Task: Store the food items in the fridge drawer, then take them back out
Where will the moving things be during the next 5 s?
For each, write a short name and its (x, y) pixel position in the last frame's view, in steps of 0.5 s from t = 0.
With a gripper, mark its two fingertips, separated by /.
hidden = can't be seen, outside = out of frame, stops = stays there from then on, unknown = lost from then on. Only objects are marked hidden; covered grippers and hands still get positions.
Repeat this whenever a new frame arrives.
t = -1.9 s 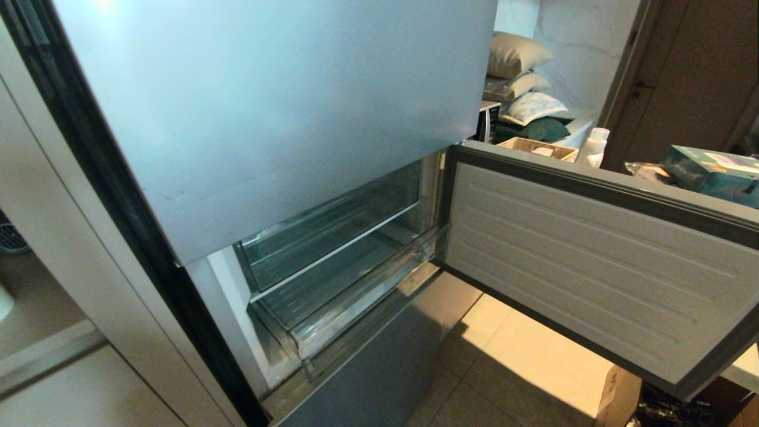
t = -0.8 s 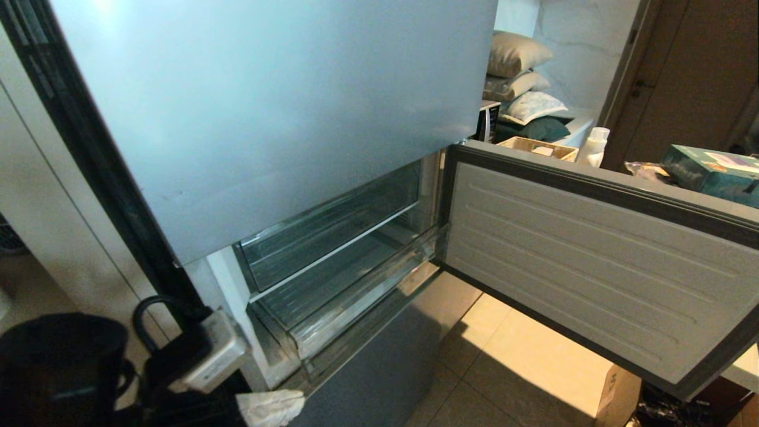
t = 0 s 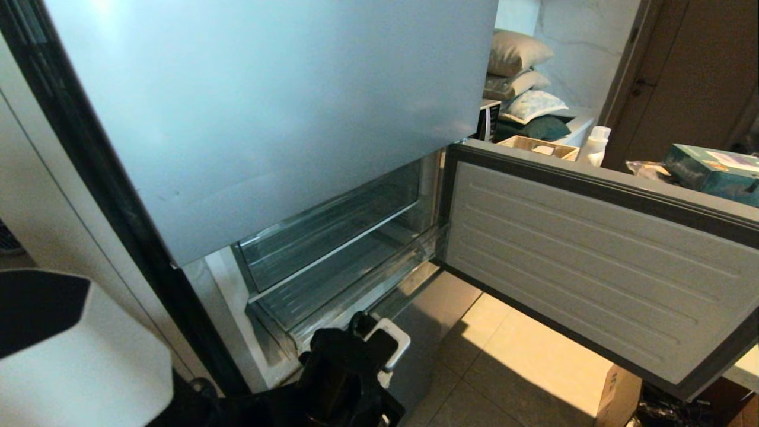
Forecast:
clear plastic fridge drawer: (345, 293) (345, 292) (336, 282) (333, 279) (329, 274) stops
robot's left gripper: (380, 356)/(381, 358) (372, 312)/(374, 313) (357, 298)/(358, 299) (352, 293)/(353, 294) (338, 288)/(340, 289) (333, 289)/(335, 290) (339, 288)/(341, 289) (275, 301)/(277, 302) (11, 297)/(15, 297) outside outside

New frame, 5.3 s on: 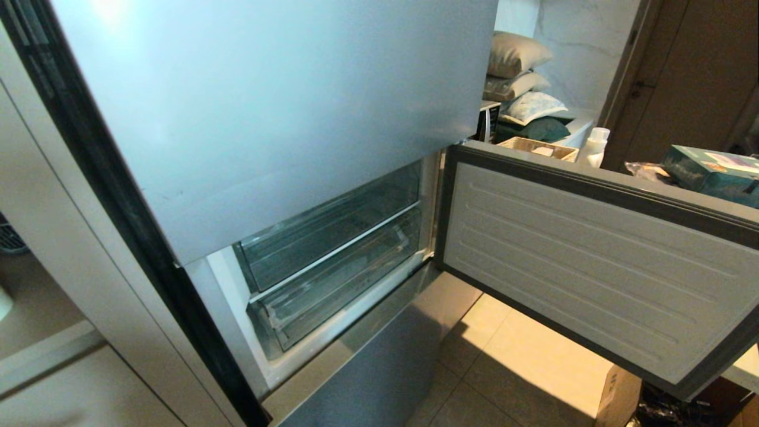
clear plastic fridge drawer: (328, 273) (328, 273) (332, 265) (336, 256) (340, 247) stops
silver fridge door: (596, 260) (596, 260) (593, 250) (589, 240) (585, 230) stops

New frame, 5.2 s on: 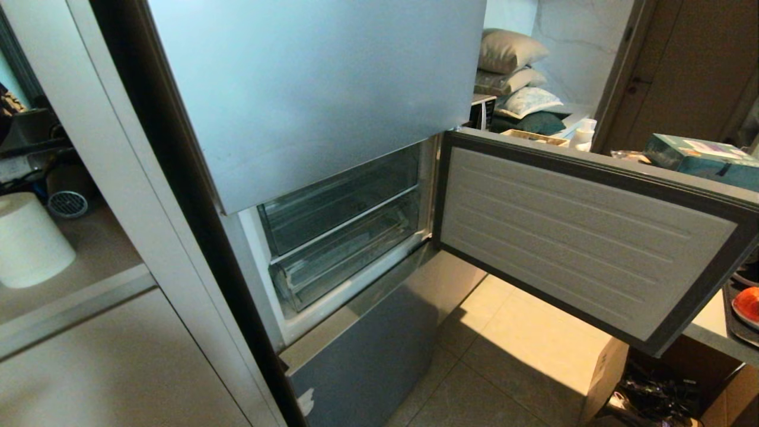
silver fridge door: (585, 230) (585, 230) (586, 231) (586, 241) (579, 257) (566, 267) (557, 272) (549, 276) (495, 285) (370, 255) (349, 242)
robot's right gripper: outside outside (747, 229)/(746, 230) (752, 221)/(751, 222) outside outside (744, 236)/(744, 237) (609, 242)/(609, 243) (506, 236)/(507, 237) (396, 224)/(396, 225) (409, 232)/(410, 232)

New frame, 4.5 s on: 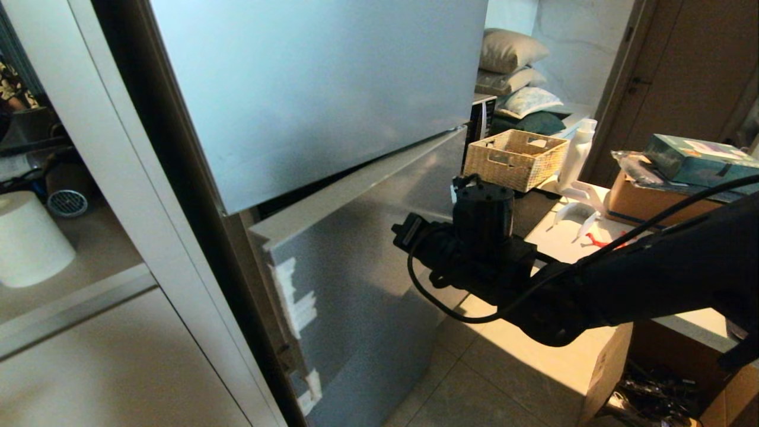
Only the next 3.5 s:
silver fridge door: (362, 253) (349, 242) stops
robot's right gripper: (395, 224)/(396, 225) (409, 231)/(410, 232) (510, 257)/(511, 257) (744, 371)/(746, 371) outside outside outside outside

